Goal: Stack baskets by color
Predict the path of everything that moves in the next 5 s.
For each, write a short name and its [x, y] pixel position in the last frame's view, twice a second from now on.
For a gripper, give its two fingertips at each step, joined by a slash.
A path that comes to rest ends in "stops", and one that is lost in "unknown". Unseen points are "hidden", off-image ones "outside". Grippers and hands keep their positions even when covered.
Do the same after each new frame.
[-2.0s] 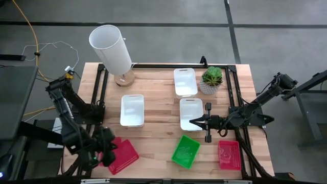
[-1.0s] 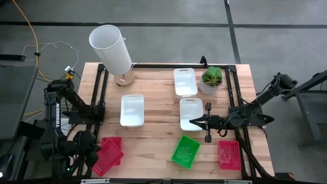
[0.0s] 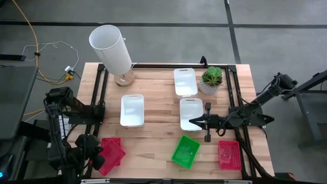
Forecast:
red plastic basket: [109, 157] [110, 154] [103, 156] [110, 154] [113, 154] [111, 156] [106, 159] [108, 161] [113, 163] [113, 160] [111, 157]
robot's left gripper: [102, 149]/[102, 149] [102, 145]/[102, 145] [96, 146]/[96, 146] [104, 145]/[104, 145] [108, 145]/[108, 145] [108, 145]/[108, 145] [102, 150]/[102, 150] [100, 152]/[100, 152] [114, 154]/[114, 154] [105, 157]/[105, 157] [114, 150]/[114, 150]

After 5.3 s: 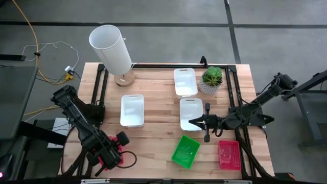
robot's left gripper: [114, 152]/[114, 152] [111, 156]/[111, 156] [117, 154]/[117, 154] [116, 156]/[116, 156] [117, 155]/[116, 155] [120, 152]/[117, 155] [130, 149]/[128, 152] [129, 151]/[129, 151] [125, 150]/[125, 150] [119, 151]/[119, 151] [119, 152]/[119, 152]

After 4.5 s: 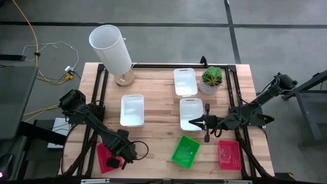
robot's left gripper: [119, 151]/[119, 151] [119, 152]/[119, 152] [112, 156]/[112, 156] [112, 152]/[112, 152] [123, 150]/[123, 150] [155, 142]/[155, 142] [146, 134]/[146, 134] [141, 134]/[141, 134] stops
robot's right gripper: [189, 122]/[189, 122] [189, 122]/[189, 122] [189, 122]/[189, 122] [189, 122]/[189, 122] [189, 122]/[189, 122] [189, 122]/[189, 122] [189, 123]/[189, 123] [189, 123]/[189, 123] [191, 139]/[190, 136] [219, 156]/[223, 152] [216, 154]/[220, 151]

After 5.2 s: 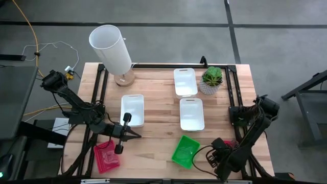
red plastic basket: [229, 155] [228, 151] [211, 139] [187, 126] [165, 118] [163, 119] [163, 123] [137, 147] [127, 150] [117, 153] [114, 153]
robot's left gripper: [142, 137]/[142, 137] [142, 137]/[142, 137] [139, 140]/[139, 140] [136, 145]/[136, 145] [144, 134]/[144, 134] [145, 136]/[145, 136] [137, 136]/[137, 136] [131, 130]/[131, 130] [121, 130]/[121, 130] stops
robot's right gripper: [217, 153]/[221, 150] [217, 152]/[220, 150] [207, 152]/[207, 152] [185, 131]/[185, 131] [169, 129]/[169, 129] [169, 129]/[169, 129] [167, 133]/[167, 133] [141, 156]/[141, 156] [122, 172]/[122, 172] [115, 163]/[115, 163] [117, 159]/[117, 159]

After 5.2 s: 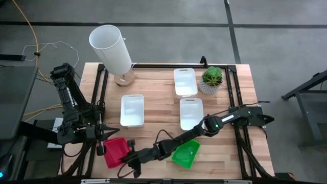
red plastic basket: [114, 153] [109, 155] [105, 157] stops
red plastic basket: [114, 153] [109, 156] [105, 157] stops
red plastic basket: [117, 152] [117, 151] [122, 149] [144, 139] [167, 129] [169, 131] [168, 134] [167, 137] [160, 132] [150, 128] [131, 139]
robot's left gripper: [120, 130]/[120, 130] [120, 130]/[120, 130] [120, 130]/[120, 130] [126, 136]/[126, 136] [141, 137]/[141, 137] [147, 135]/[146, 137] [155, 135]/[152, 141] [156, 139]/[154, 142] [153, 140]/[153, 140] [143, 139]/[143, 139] [120, 158]/[120, 158]
robot's right gripper: [119, 160]/[119, 160] [123, 159]/[123, 159] [125, 163]/[125, 163] [146, 147]/[146, 147] [168, 139]/[168, 139] [169, 144]/[169, 144] [167, 147]/[167, 147] [167, 148]/[167, 148] [167, 145]/[166, 139] [178, 137]/[177, 128] [185, 128]/[186, 120]

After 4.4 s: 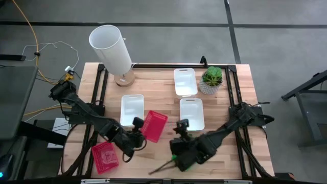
red plastic basket: [154, 126] [134, 137] [115, 148] [101, 156] [104, 157] [107, 157] [108, 156] stops
robot's left gripper: [147, 137]/[147, 137] [124, 153]/[124, 153] [102, 179]/[102, 179] [94, 170]/[94, 170] [101, 167]/[101, 167] [105, 173]/[105, 173] [109, 169]/[109, 170] [116, 161]/[117, 169] [139, 134]/[140, 142] [151, 130]/[149, 137] [138, 123]/[137, 129]
robot's right gripper: [175, 138]/[174, 129] [185, 130]/[186, 121] [184, 126]/[185, 117] [181, 128]/[182, 120] [181, 129]/[182, 120] [180, 129]/[181, 120] [179, 130]/[181, 122] [180, 131]/[181, 122] [188, 129]/[189, 121] [193, 127]/[195, 119] [185, 122]/[187, 114]

